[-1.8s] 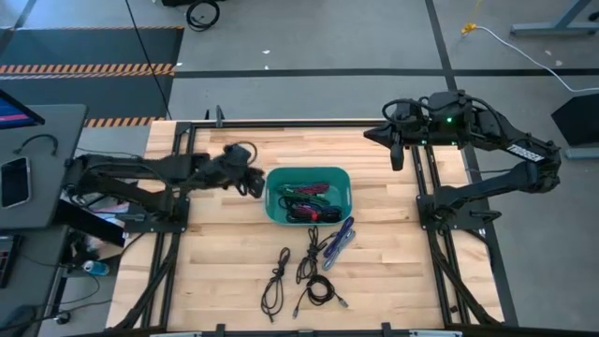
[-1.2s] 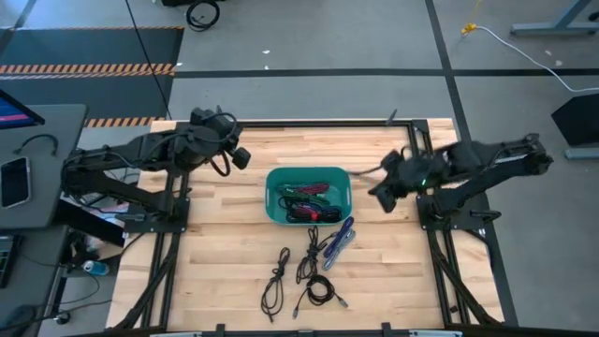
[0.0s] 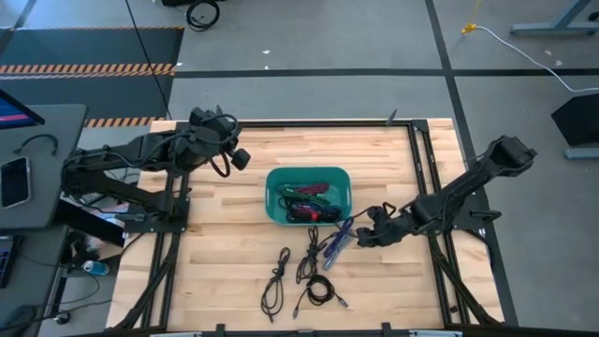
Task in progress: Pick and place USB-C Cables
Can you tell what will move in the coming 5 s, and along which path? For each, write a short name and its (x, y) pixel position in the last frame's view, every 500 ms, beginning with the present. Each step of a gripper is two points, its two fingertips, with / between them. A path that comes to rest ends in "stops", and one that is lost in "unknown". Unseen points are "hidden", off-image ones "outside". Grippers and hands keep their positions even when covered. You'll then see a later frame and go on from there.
gray bundled cable: (339, 250) (339, 250) (338, 250) (337, 250) (338, 250) (349, 253) (354, 259) (357, 267) stops
robot's right gripper: (358, 244)/(362, 244) (357, 244)/(365, 243) (347, 238)/(354, 237) (345, 233)/(353, 232) (347, 233)/(354, 231) (351, 232)/(351, 232) (352, 248)/(352, 247) (352, 250)/(353, 250) (351, 263)/(355, 262) (361, 265)/(366, 263) (355, 257)/(359, 255)

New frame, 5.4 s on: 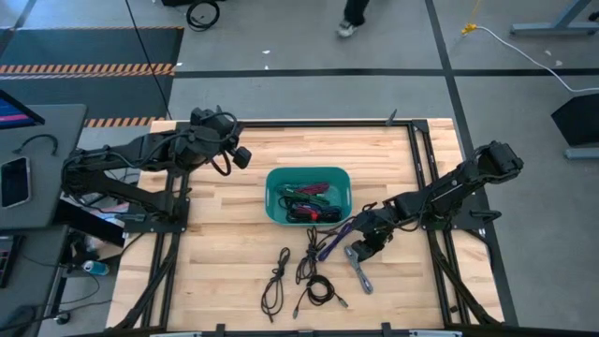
gray bundled cable: (358, 270) (358, 270) (358, 270) (358, 270) (358, 270) (358, 270) (358, 270) (358, 270) (358, 270) (358, 270) (347, 259)
robot's right gripper: (358, 262)/(363, 259) (354, 256)/(357, 251) (340, 251)/(342, 247) (330, 236)/(327, 237) (316, 239)/(312, 238) (351, 245)/(354, 242) (359, 277)/(363, 273) (355, 280)/(363, 270) (352, 276)/(361, 265) (356, 278)/(365, 268) (363, 279)/(364, 278)

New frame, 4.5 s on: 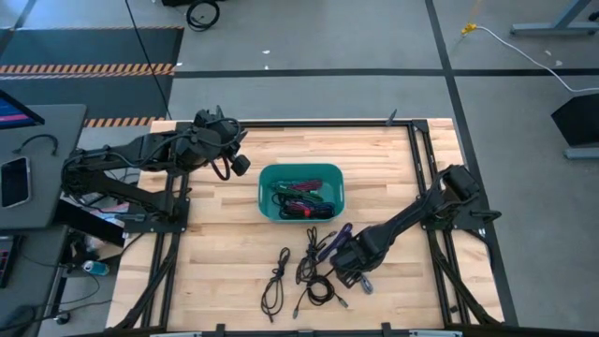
gray bundled cable: (358, 270) (347, 259) (336, 248) (327, 175) (317, 180) (310, 194) (307, 195) (306, 196) (310, 197) stops
robot's right gripper: (356, 278)/(365, 268) (363, 279)/(364, 278) (342, 271)/(342, 270) (330, 188)/(330, 187) (322, 185)/(321, 184) (315, 197)/(314, 197) (310, 198)/(310, 197) (307, 198)/(306, 197) (315, 200)/(315, 199) (313, 199)/(312, 198) (306, 189)/(304, 181)

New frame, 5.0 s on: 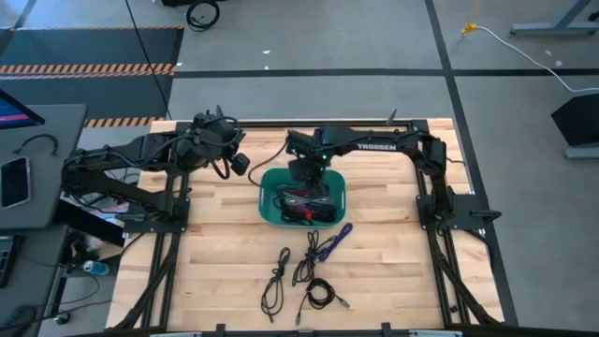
gray bundled cable: (308, 200) (308, 200) (308, 200) (308, 200) (308, 200) (308, 200) (308, 200) (308, 195) (308, 184) stops
teal plastic basket: (302, 198) (302, 198) (302, 198) (302, 198) (302, 198) (302, 198) (302, 198) (302, 191) (302, 182) stops
robot's right gripper: (306, 189)/(304, 181) (317, 135)/(317, 125) (338, 117)/(342, 109) (341, 144)/(345, 137) (324, 172)/(325, 165) (324, 174)/(324, 167) (322, 171)/(322, 168) (322, 162)/(322, 162) (324, 155)/(324, 155) (323, 156)/(323, 155) (316, 144)/(316, 142)

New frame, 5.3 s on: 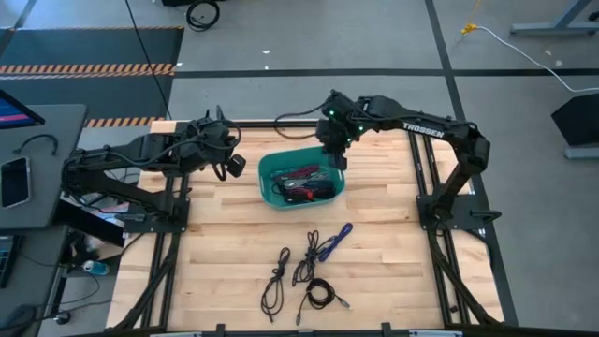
robot's right gripper: (321, 154)/(321, 152) (337, 192)/(337, 192) (335, 198)/(335, 198) (334, 207)/(334, 207) (323, 196)/(323, 196) (327, 189)/(327, 189) (337, 200)/(337, 200) (336, 202)/(336, 202) (315, 191)/(315, 191) (316, 208)/(316, 208) (331, 233)/(331, 232)

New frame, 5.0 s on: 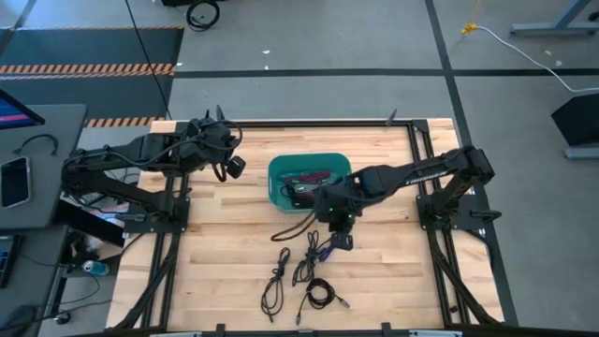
blue bundled cable: (335, 242) (335, 242) (335, 242) (335, 242) (336, 242) (341, 249) (346, 251) (345, 249) (332, 243) (308, 219) (310, 172)
robot's right gripper: (330, 232)/(330, 231) (339, 240)/(339, 235) (344, 242)/(344, 234) (338, 243)/(338, 235) (341, 243)/(341, 235) (347, 255)/(346, 247) (357, 254)/(356, 245) (356, 251)/(355, 242) (350, 252)/(351, 251) (316, 225)/(316, 224) (321, 170)/(321, 169)

